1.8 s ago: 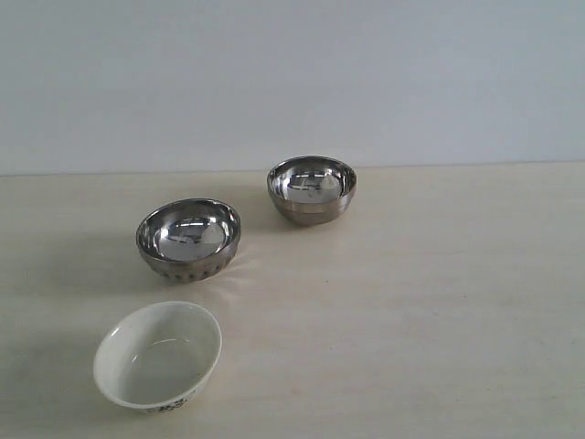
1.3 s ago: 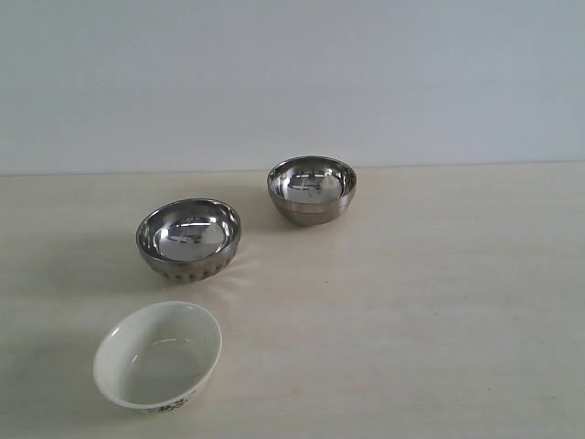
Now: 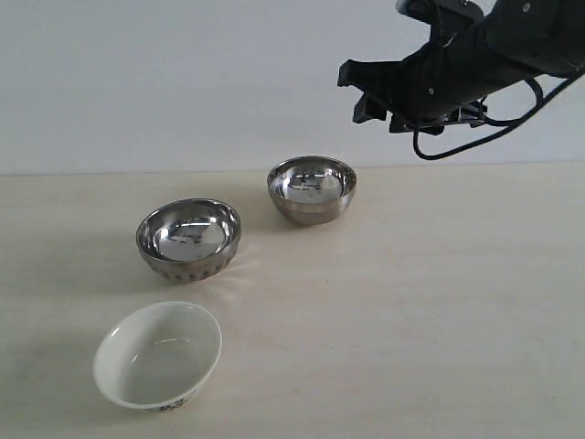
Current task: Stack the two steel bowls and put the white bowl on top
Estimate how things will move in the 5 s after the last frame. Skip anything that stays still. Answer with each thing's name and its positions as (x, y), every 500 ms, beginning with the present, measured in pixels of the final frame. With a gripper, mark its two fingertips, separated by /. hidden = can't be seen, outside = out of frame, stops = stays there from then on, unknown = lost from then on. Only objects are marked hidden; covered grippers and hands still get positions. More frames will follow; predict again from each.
plain steel bowl: (312, 190) (312, 190) (312, 190) (303, 189) (321, 161) (325, 215) (325, 238) (319, 242) (318, 245) stops
robot's right gripper: (355, 117)/(388, 127) (348, 160)/(382, 170) (342, 180)/(373, 191) (326, 190)/(344, 197) (361, 165)/(362, 165) (386, 235)/(386, 235) (376, 238)/(376, 238) (362, 236)/(362, 236) (352, 247)/(371, 248) (351, 214)/(383, 214) (260, 200)/(294, 190)

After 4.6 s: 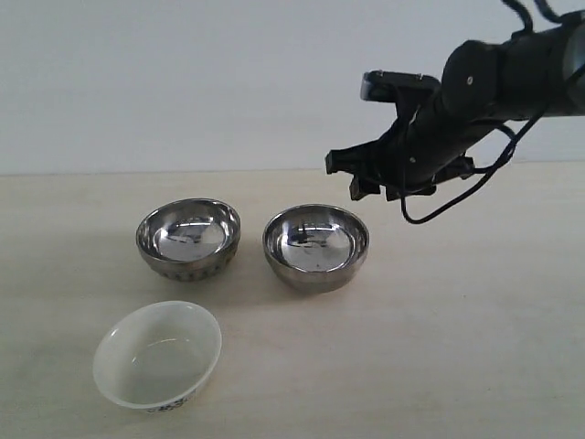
dimpled steel bowl: (188, 240) (188, 240) (188, 240) (188, 240) (187, 240) (201, 237) (224, 223) (256, 174) (263, 158) (273, 138) (328, 181)
robot's right gripper: (351, 197)/(384, 198) (231, 203)/(266, 192) (170, 255)/(203, 238) (147, 255)/(179, 235) (152, 286)/(180, 264) (169, 275)/(169, 274) (168, 248)/(168, 248) (210, 192)/(210, 191) (210, 185)/(211, 184) (210, 153)/(211, 153) (266, 206)/(267, 206)

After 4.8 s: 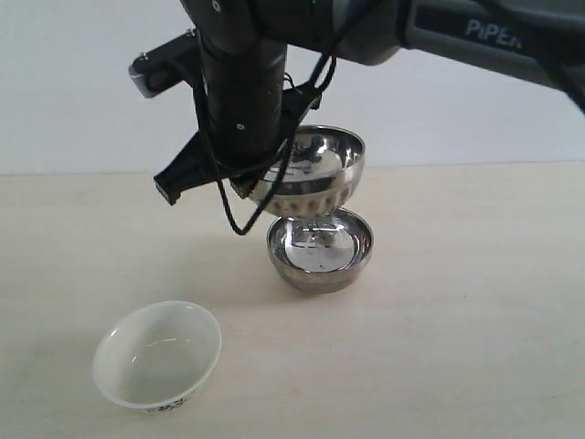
plain steel bowl: (320, 249) (320, 249) (320, 249) (322, 249) (324, 250) (328, 257) (318, 271) (321, 273) stops
dimpled steel bowl: (306, 172) (361, 196) (356, 184) (330, 220) (325, 236) (327, 246) (318, 261) stops
robot's right gripper: (241, 184)/(241, 183) (299, 218)/(300, 218) (298, 199)/(299, 199) (282, 236)/(282, 235) (278, 256)/(278, 255) (278, 276)/(279, 275) (268, 275)/(271, 272) (271, 281)/(275, 278) (272, 281)/(273, 280) (272, 286)/(273, 285) (256, 292)/(288, 269)

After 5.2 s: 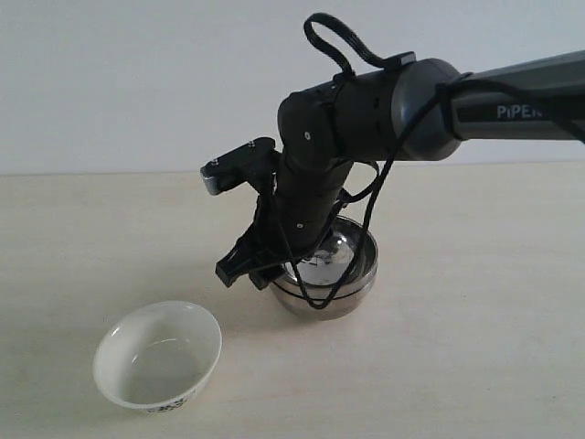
white ceramic bowl: (157, 357) (157, 357) (157, 357) (157, 357) (180, 324) (238, 243) (290, 200) (316, 221) (315, 244) (316, 255) (316, 255)
robot's right gripper: (255, 285)/(287, 261) (189, 258)/(228, 231) (153, 314)/(191, 283) (174, 325)/(207, 294) (200, 329)/(202, 327) (230, 236)/(230, 236) (331, 178)/(332, 178) (350, 219)/(350, 219) (330, 220)/(365, 219) (346, 213)/(371, 210) (383, 194)/(383, 194)

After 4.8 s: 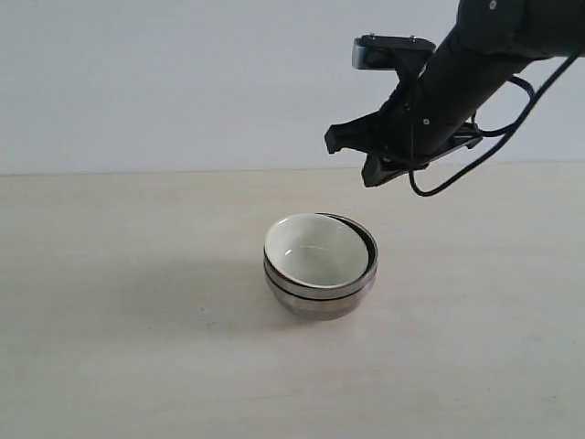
robot's right gripper: (366, 182)/(366, 182) (383, 206)/(383, 206) (426, 270)/(426, 270) (433, 285)/(433, 285) (444, 269)/(445, 269) outside outside outside outside outside outside

